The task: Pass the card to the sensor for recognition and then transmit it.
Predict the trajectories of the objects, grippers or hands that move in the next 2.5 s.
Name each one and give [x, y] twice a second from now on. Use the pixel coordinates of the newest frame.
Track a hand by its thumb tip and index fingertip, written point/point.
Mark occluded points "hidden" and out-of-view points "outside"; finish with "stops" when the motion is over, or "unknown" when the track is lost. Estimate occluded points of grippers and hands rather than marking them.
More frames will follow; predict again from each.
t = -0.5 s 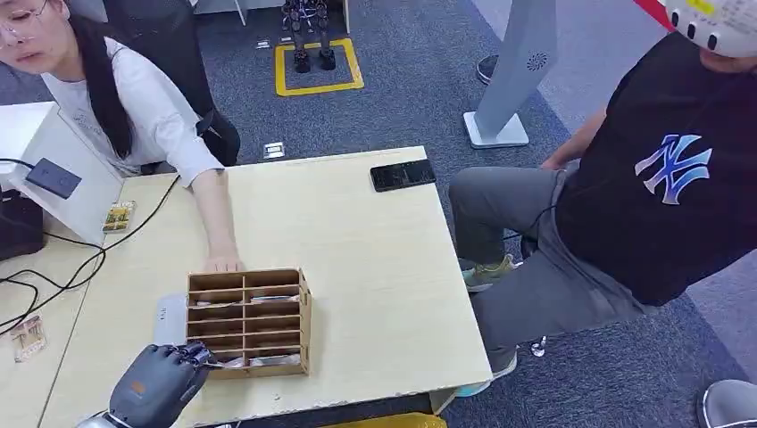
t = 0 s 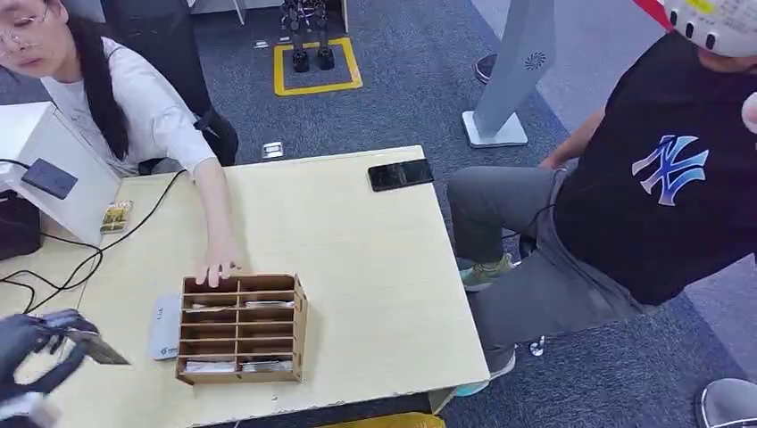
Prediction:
small card: [98, 346] hidden hidden hidden [58, 234] [70, 238]
wooden slotted organizer: [241, 328] [258, 326] [274, 326] stops
robot hand: [85, 346]/[95, 330] outside outside outside [56, 240]/[47, 223] [69, 245]/[58, 228]
human hand on the left: [199, 281]/[213, 285] [208, 279]/[213, 287] [76, 268]/[121, 280] [65, 254]/[79, 253] [64, 246]/[60, 238] [76, 247]/[72, 241]
human hand on the right: outside [669, 167]/[679, 193] [574, 214]/[588, 235] [568, 226]/[583, 244] [578, 245]/[596, 263] [607, 270]/[626, 291]

